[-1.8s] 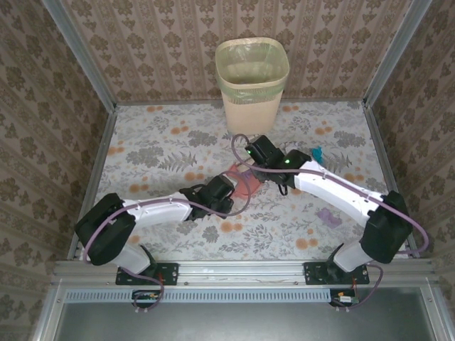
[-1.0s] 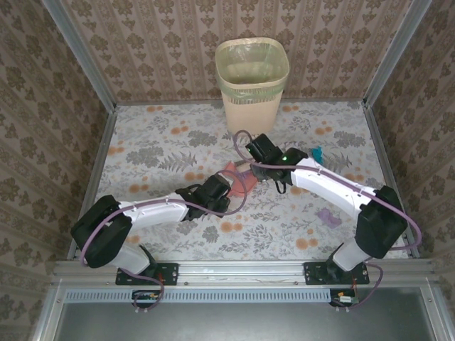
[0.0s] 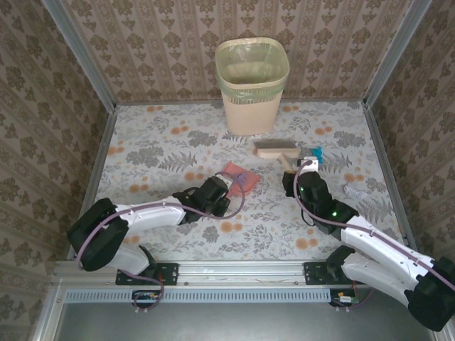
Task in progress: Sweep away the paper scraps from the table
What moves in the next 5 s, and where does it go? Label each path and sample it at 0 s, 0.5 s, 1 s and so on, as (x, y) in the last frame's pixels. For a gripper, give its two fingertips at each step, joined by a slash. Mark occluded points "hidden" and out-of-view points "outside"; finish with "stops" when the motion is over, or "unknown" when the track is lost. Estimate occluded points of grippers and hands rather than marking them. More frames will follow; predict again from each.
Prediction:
pink dustpan: (238, 180) (244, 158) (250, 136) (264, 83) (268, 53) (264, 45) (255, 43) (246, 40) (250, 31) (254, 50) (250, 94)
beige hand brush: (279, 153) (300, 150) (321, 146) (314, 149) (306, 149) (305, 148) (305, 148) (304, 148) (304, 147) (304, 147) (310, 146)
purple paper scrap: (240, 178) (242, 157) (245, 136) (252, 88) (257, 58) hidden hidden hidden hidden hidden hidden
robot's left gripper: (220, 198)/(225, 201) (221, 195)/(226, 198) (229, 162)/(235, 164) (242, 111)/(248, 112) (246, 80)/(251, 78) (248, 72)/(251, 68) (246, 77)/(248, 72) (241, 66)/(241, 61) (241, 59)/(241, 54) (248, 78)/(249, 74) (220, 137)/(223, 136)
robot's right gripper: (288, 172)/(294, 172) (308, 169)/(314, 170) (317, 169)/(323, 172) (310, 172)/(316, 174) (305, 172)/(311, 174) stops

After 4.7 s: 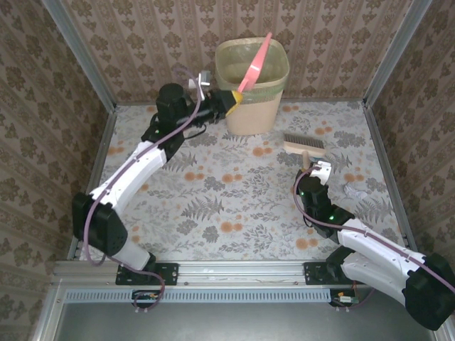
pink dustpan: (255, 66) (246, 113) (237, 160) (244, 184) (255, 190) stops
beige hand brush: (304, 147) (314, 145) (323, 143) (315, 143) (292, 148) (273, 158) (287, 148) (274, 166) (281, 163) (325, 140) (310, 152)
white paper scrap: hidden hidden (290, 148) (290, 148) (284, 154) (266, 167) (266, 167) (263, 175) (259, 189) stops
teal paper scrap: (317, 153) (317, 153) (317, 153) hidden hidden (317, 153) (317, 153) (317, 153) (317, 153) (314, 154) (301, 160)
robot's left gripper: (239, 100)/(241, 97) (211, 159)/(214, 158) (206, 195)/(211, 195) (226, 203)/(231, 205) (234, 207)/(239, 210) (234, 205)/(238, 208) (234, 205)/(238, 208) (233, 205)/(238, 208) (233, 205)/(238, 208) (234, 206)/(239, 209) (237, 207)/(241, 210)
robot's right gripper: (304, 170)/(310, 172) (307, 170)/(314, 172) (320, 165)/(326, 168) (316, 150)/(322, 153) (292, 149)/(298, 150) (281, 163)/(287, 164) (292, 157)/(299, 157) (280, 169)/(287, 168) (286, 173)/(293, 172) (331, 151)/(337, 154) (324, 153)/(330, 156)

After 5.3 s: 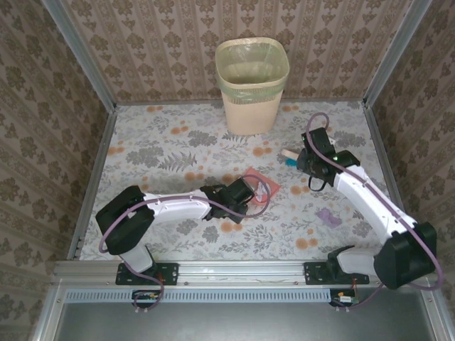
pink dustpan: (258, 188) (258, 188) (258, 188) (258, 188) (258, 188) (257, 187) (248, 181) (242, 157) (242, 111) (255, 59) (259, 46)
beige hand brush: (301, 158) (296, 156) (304, 164) (278, 177) (278, 171) (286, 154) (290, 153) (292, 152) (293, 152) (291, 155) (288, 155)
white paper scrap: (261, 191) (262, 191) (262, 191) (261, 193) (260, 193) (258, 193) (247, 187) (241, 166) (243, 120) (252, 65) (253, 51)
teal paper scrap: (293, 163) (278, 169) (278, 169) (258, 183) (257, 185) (254, 184) (243, 178) (235, 156) (233, 109) (245, 57) (245, 55)
robot's left gripper: (237, 207)/(241, 210) (237, 208)/(242, 211) (237, 208)/(241, 211) (237, 208)/(242, 211) (238, 208)/(242, 211) (237, 207)/(241, 210) (228, 202)/(232, 205) (217, 187)/(222, 190) (220, 141)/(226, 144) (239, 89)/(245, 90) (246, 82)/(251, 80)
robot's right gripper: (304, 162)/(310, 165) (307, 166)/(314, 168) (305, 168)/(312, 169) (283, 182)/(290, 181) (285, 179)/(292, 179) (292, 174)/(298, 174) (290, 173)/(297, 173) (296, 175)/(302, 175) (296, 175)/(302, 176) (292, 178)/(299, 178) (289, 176)/(295, 176)

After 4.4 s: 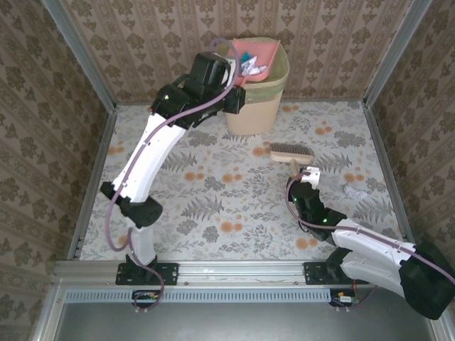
pink dustpan: (255, 62) (259, 49) (260, 41) (258, 39) (255, 38) (257, 34) (268, 30) (269, 72) (254, 132) (235, 183) (246, 196)
beige hand brush: (292, 156) (289, 155) (287, 154) (287, 153) (287, 153) (287, 153) (288, 153) (289, 154) (293, 154) (299, 154) (321, 153)
white paper scrap: (252, 67) (253, 54) (253, 45) hidden hidden hidden hidden (231, 80) stops
robot's left gripper: (234, 96)/(240, 97) (243, 86)/(248, 84) (255, 68)/(258, 65) (257, 66)/(258, 61) (257, 63)/(257, 58) (258, 63)/(258, 58) (264, 58)/(265, 54) (262, 104)/(265, 102) (216, 167)/(221, 168) (214, 205)/(219, 207) (223, 217)/(227, 220)
robot's right gripper: (294, 177)/(300, 178) (290, 176)/(296, 177) (289, 176)/(295, 176) (290, 175)/(296, 175) (290, 175)/(296, 175) (290, 175)/(296, 175) (291, 174)/(297, 175) (292, 175)/(298, 176) (295, 175)/(301, 176) (298, 175)/(304, 176) (310, 169)/(316, 172)

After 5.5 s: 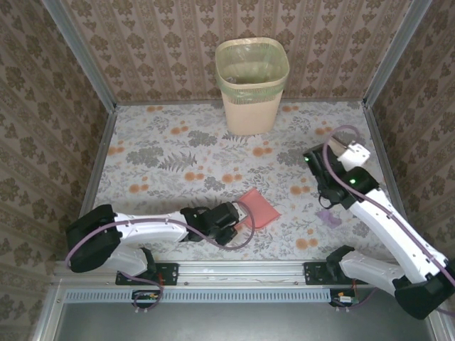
pink dustpan: (257, 210) (258, 210) (261, 210) (263, 209) (264, 209) (264, 209) (264, 209) (259, 205) (254, 200) (248, 195) (248, 196)
beige hand brush: (343, 151) hidden hidden hidden (317, 163) hidden (313, 169) (305, 167) (295, 165) (286, 163) (293, 165)
white paper scrap: hidden hidden hidden hidden hidden (347, 188) (313, 175) (297, 172) (284, 172) (272, 172) (262, 187)
robot's left gripper: (229, 227)/(232, 231) (234, 225)/(237, 230) (234, 226)/(238, 230) (235, 226)/(238, 230) (235, 225)/(239, 230) (235, 225)/(239, 230) (235, 225)/(239, 230) (233, 224)/(237, 228) (226, 219)/(230, 223) stops
robot's right gripper: (336, 162)/(342, 167) (361, 197)/(366, 203) (350, 204)/(355, 210) (321, 184)/(326, 189) (337, 168)/(343, 173) (364, 188)/(368, 194) (321, 176)/(324, 182) (284, 169)/(288, 174) (304, 151)/(311, 153) (286, 170)/(293, 170) (281, 185)/(288, 184)

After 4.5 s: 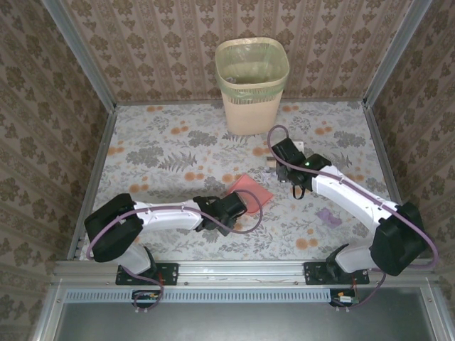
pink dustpan: (248, 195) (248, 196) (248, 197) (248, 196) (248, 195) (249, 183) (250, 153) (251, 124) (250, 88) (251, 76) (255, 67)
beige hand brush: (286, 163) (293, 165) (298, 165) (298, 162) (297, 160) (296, 158) (295, 158) (294, 158) (294, 158) stops
white paper scrap: (272, 172) (262, 187) (253, 200) (254, 200) (255, 200) (256, 188) (257, 158) (257, 128) (257, 92) (248, 76) (240, 75)
robot's left gripper: (224, 217)/(228, 220) (223, 218)/(227, 221) (225, 218)/(229, 222) (226, 216)/(230, 220) (226, 214)/(230, 218) (226, 211)/(230, 215) (225, 192)/(230, 196) (226, 152)/(232, 154) (228, 122)/(234, 124) (232, 108)/(238, 109) (240, 101)/(245, 100)
robot's right gripper: (287, 170)/(293, 170) (281, 185)/(287, 184) (306, 179)/(313, 179) (282, 195)/(289, 193) (289, 187)/(296, 186) (302, 181)/(309, 181) (302, 182)/(308, 183) (300, 181)/(306, 182) (298, 182)/(304, 183) stops

